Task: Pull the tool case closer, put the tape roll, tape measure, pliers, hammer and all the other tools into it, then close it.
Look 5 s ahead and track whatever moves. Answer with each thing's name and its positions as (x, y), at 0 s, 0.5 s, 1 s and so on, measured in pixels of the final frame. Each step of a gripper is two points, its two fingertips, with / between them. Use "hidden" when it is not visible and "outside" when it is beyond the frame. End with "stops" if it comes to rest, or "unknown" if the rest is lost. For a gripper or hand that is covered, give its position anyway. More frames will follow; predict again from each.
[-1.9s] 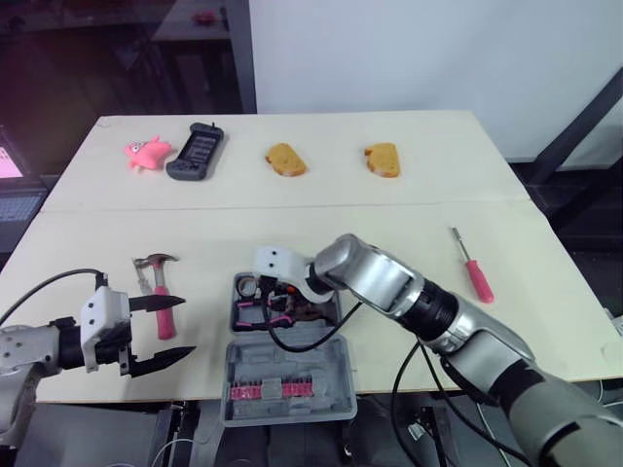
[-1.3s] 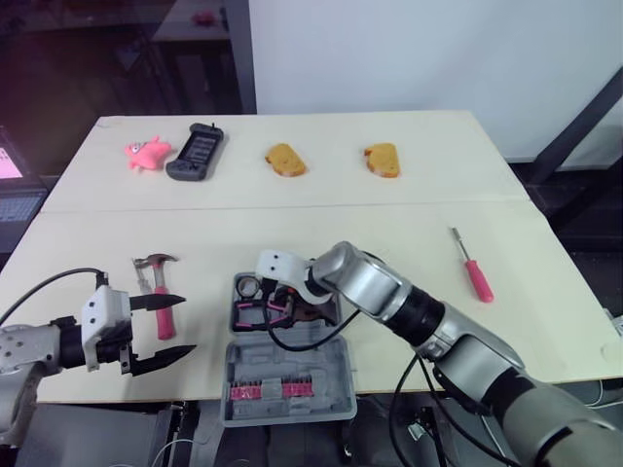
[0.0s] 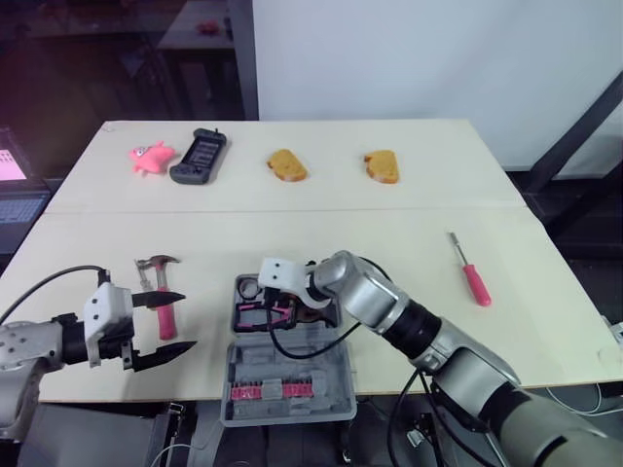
grey tool case: (288, 346) (288, 346) (288, 346) (287, 341) (291, 335) (299, 307) (303, 298) (303, 301) stops
pink and black pliers: (281, 314) (281, 314) (281, 314) (281, 311) (285, 306) (294, 282) (297, 274) (297, 276) stops
left gripper: (186, 297)/(197, 341) (201, 317)/(206, 346) (218, 336)/(220, 339) (237, 330)/(238, 333) (241, 324)/(243, 327) (253, 296)/(254, 299) (257, 286)/(259, 289) (257, 289)/(259, 292) (256, 291)/(258, 294) stops
right gripper: (275, 311)/(275, 317) (301, 275)/(302, 280) (359, 329)/(358, 333) (338, 323)/(337, 327) (339, 320)/(338, 324) (342, 294)/(341, 298) (344, 287)/(343, 291) (345, 291)/(344, 295) stops

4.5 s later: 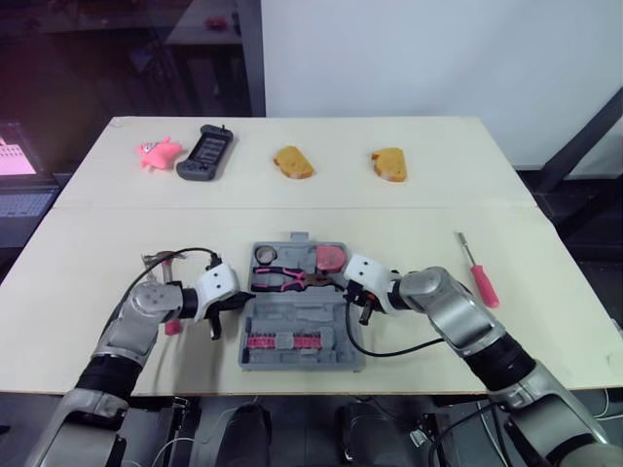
clear tester screwdriver: (154, 280) (154, 280) (154, 280) (154, 280) (154, 280) (154, 280) (154, 280) (154, 280) (140, 293) (126, 307) (124, 311)
left gripper: (254, 294)/(256, 297) (256, 294)/(258, 297) (242, 295)/(244, 299) (144, 293)/(150, 303) (72, 296)/(100, 326) (98, 286)/(138, 291) (134, 276)/(161, 273) (143, 282)/(162, 280) (132, 295)/(146, 294) (120, 309)/(130, 309) (119, 310)/(128, 310)
right gripper: (345, 294)/(344, 298) (346, 294)/(345, 298) (367, 288)/(366, 299) (467, 282)/(456, 302) (534, 287)/(508, 318) (447, 248)/(423, 283) (401, 262)/(380, 297) (401, 267)/(379, 301) (402, 270)/(380, 303) stops

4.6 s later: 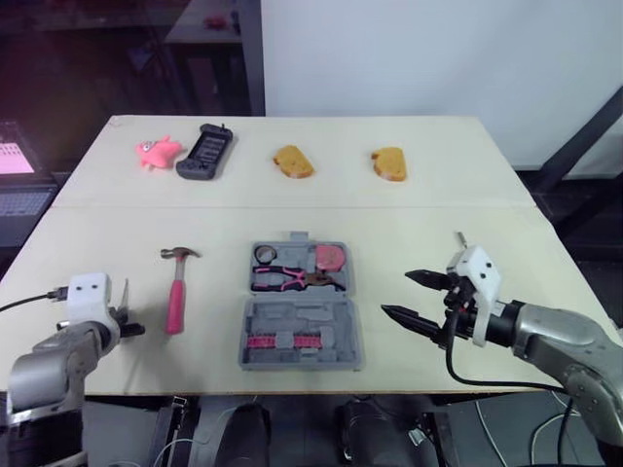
clear tester screwdriver: (123, 309) (124, 311) (126, 313) (130, 289) (194, 256) (274, 289) (282, 303) (287, 304) (290, 306) (294, 305) (296, 303)
left gripper: (118, 311)/(127, 311) (119, 310)/(129, 310) (121, 309)/(131, 309) (127, 286)/(137, 288) (196, 252)/(200, 259) (275, 288)/(278, 294) (280, 302)/(282, 307) (285, 303)/(287, 309) (288, 304)/(290, 310) (292, 303)/(293, 310) (294, 298)/(295, 304)
right gripper: (404, 273)/(381, 306) (403, 274)/(380, 306) (402, 274)/(379, 306) (403, 273)/(380, 306) (404, 272)/(382, 306) (391, 269)/(369, 303) (386, 277)/(365, 315) (377, 277)/(360, 319) (372, 276)/(356, 322) stops

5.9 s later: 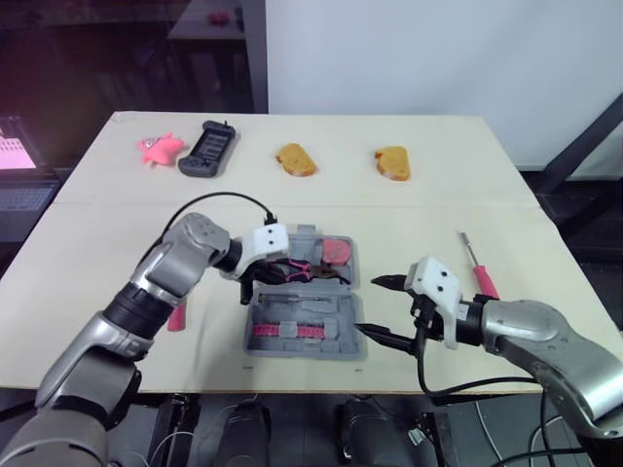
left gripper: (285, 275)/(286, 282) (293, 292)/(294, 297) (299, 297)/(300, 302) (231, 295)/(240, 309) (164, 294)/(180, 316) (96, 293)/(120, 324) (91, 291)/(118, 322) (133, 276)/(169, 285) (164, 273)/(197, 274) (174, 268)/(201, 267) (181, 266)/(197, 265)
right gripper: (370, 281)/(353, 325) (372, 283)/(355, 326) (371, 283)/(353, 327) (422, 290)/(399, 329) (472, 296)/(445, 330) (523, 303)/(491, 332) (537, 300)/(504, 328) (461, 254)/(435, 291) (408, 248)/(391, 291) (403, 253)/(387, 296) (405, 253)/(388, 295)

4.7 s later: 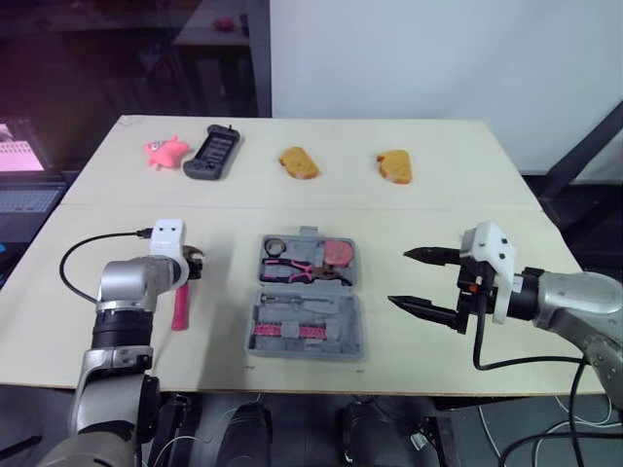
pink-handled hammer: (180, 287) (186, 287) (158, 286) (230, 277) (282, 301) (302, 302) (307, 308) stops
left gripper: (176, 266)/(201, 264) (184, 267)/(194, 267) (163, 263)/(172, 265) (255, 268)/(259, 274) (306, 302)/(307, 308) (323, 303)/(323, 309) (329, 309)/(328, 316) stops
right gripper: (403, 254)/(387, 297) (406, 252)/(388, 294) (408, 248)/(390, 290) (418, 269)/(399, 309) (421, 276)/(400, 317) (419, 276)/(395, 314) (417, 273)/(392, 312) stops

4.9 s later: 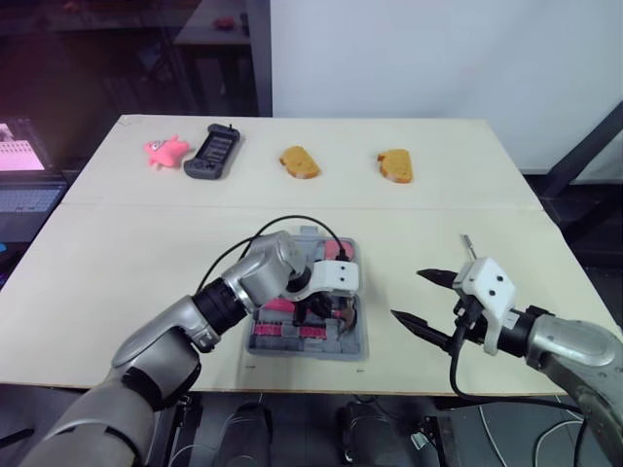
left gripper: (331, 310)/(330, 317) (328, 301)/(329, 331) (325, 276)/(327, 299) (316, 296)/(317, 306) (314, 305)/(315, 309) (317, 305)/(318, 309) (310, 309)/(311, 312) (309, 307)/(310, 311) (309, 310)/(310, 314) (305, 311)/(306, 315) (205, 296)/(210, 315)
right gripper: (416, 272)/(390, 310) (416, 273)/(390, 311) (417, 273)/(390, 310) (416, 275)/(390, 312) (417, 276)/(390, 313) (419, 275)/(392, 312) (419, 274)/(392, 311) (418, 277)/(392, 314) (418, 277)/(392, 314) (421, 273)/(394, 310) (482, 284)/(451, 316)

